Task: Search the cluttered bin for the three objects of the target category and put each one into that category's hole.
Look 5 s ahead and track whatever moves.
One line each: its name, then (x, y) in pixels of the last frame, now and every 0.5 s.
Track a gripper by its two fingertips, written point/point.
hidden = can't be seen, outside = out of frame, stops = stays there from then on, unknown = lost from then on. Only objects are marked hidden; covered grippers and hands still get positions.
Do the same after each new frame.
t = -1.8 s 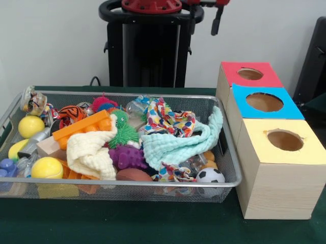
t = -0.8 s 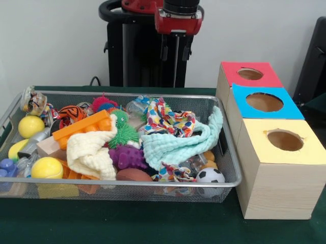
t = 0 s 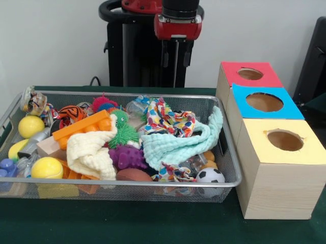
gripper: (182, 66)/(166, 66) (181, 71)/(166, 71) (177, 77)/(161, 78) (173, 81)/(158, 82) (173, 84)/(158, 85) (174, 90)/(159, 91) (172, 99)/(156, 100) (172, 101)/(156, 102) (170, 106)/(155, 107) (168, 109)/(153, 110) (166, 116)/(152, 118)

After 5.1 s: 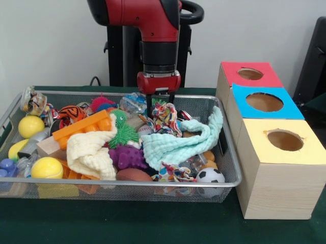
polka-dot cloth: (164, 119) (163, 119) (163, 119) (162, 119) (162, 119) (157, 113) (158, 99) (177, 82) (200, 69) (203, 65) (190, 65)
green spiky ball with big eyes: (158, 115) (158, 115) (158, 115) (159, 115) (159, 115) (156, 113) (163, 105) (183, 93) (205, 81) (204, 76) (191, 75)
crushed plastic bottle with blue label: (134, 104) (133, 104) (133, 104) (137, 105) (137, 105) (136, 102) (138, 102) (146, 110) (151, 116) stops
gripper: (166, 116)/(152, 118) (166, 117)/(152, 119) (166, 117)/(152, 119) (159, 119)/(158, 119) (159, 119)/(159, 119) (156, 115)/(156, 115) (161, 101)/(161, 102) (185, 87)/(184, 87) (208, 74)/(207, 74) (207, 71)/(207, 71) (193, 70)/(193, 70)

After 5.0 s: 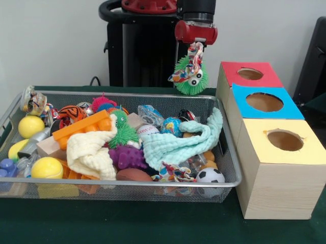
polka-dot cloth: (190, 65) (174, 68) (162, 75) (162, 86) (171, 94) (174, 94) (174, 94) (178, 111) (179, 116) stops
green spiky ball with big eyes: (191, 75) (179, 81) (169, 88) (170, 96) (177, 102) (179, 103) (179, 103) (173, 107) stops
gripper: (193, 70)/(193, 70) (183, 73)/(183, 73) (170, 81)/(170, 81) (171, 91)/(171, 91) (179, 98)/(179, 98) (181, 97)/(181, 97) (182, 97)/(180, 97) (189, 96)/(175, 98) (188, 96)/(174, 98) (192, 96)/(178, 97) (199, 96)/(184, 98)

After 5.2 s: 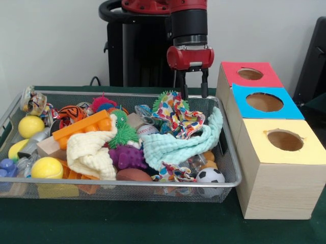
polka-dot cloth: (179, 116) (179, 116) (179, 116) (179, 116) (179, 117) (179, 119) (180, 121) (181, 121) (181, 123) (183, 123) (185, 116)
gripper: (200, 96)/(186, 98) (204, 101)/(191, 102) (192, 100)/(179, 98) (180, 97)/(166, 95) (175, 110)/(161, 109) (181, 116)/(168, 116) (185, 120)/(172, 120) (186, 123)/(172, 124) (181, 124)/(180, 124) (182, 124)/(182, 124) (186, 119)/(186, 119)

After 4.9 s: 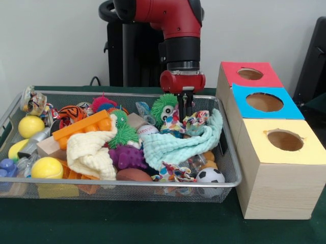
polka-dot cloth: (184, 120) (191, 99) (200, 82) (203, 81) (223, 84) (255, 80) (261, 81) (260, 83) (257, 92) (260, 99) (260, 100)
gripper: (185, 120)/(185, 120) (190, 100)/(190, 100) (199, 83)/(199, 83) (200, 85)/(200, 85) (222, 88)/(222, 88) (258, 83)/(258, 83) (264, 83)/(264, 83) (259, 87)/(259, 87) (253, 99)/(253, 99) (250, 106)/(250, 106) (250, 106)/(250, 106)

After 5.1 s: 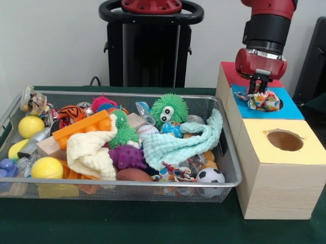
polka-dot cloth: (260, 100) (263, 91) (280, 75) (297, 76) (295, 92) (288, 104) (282, 110) (291, 134) (297, 138) stops
gripper: (250, 106)/(250, 106) (256, 93)/(256, 93) (275, 78)/(275, 78) (293, 80)/(293, 80) (289, 97)/(289, 97) (282, 108)/(282, 108) (277, 114)/(277, 114) (286, 137)/(286, 137) (291, 147)/(291, 147) (291, 146)/(291, 146) (288, 145)/(288, 145)

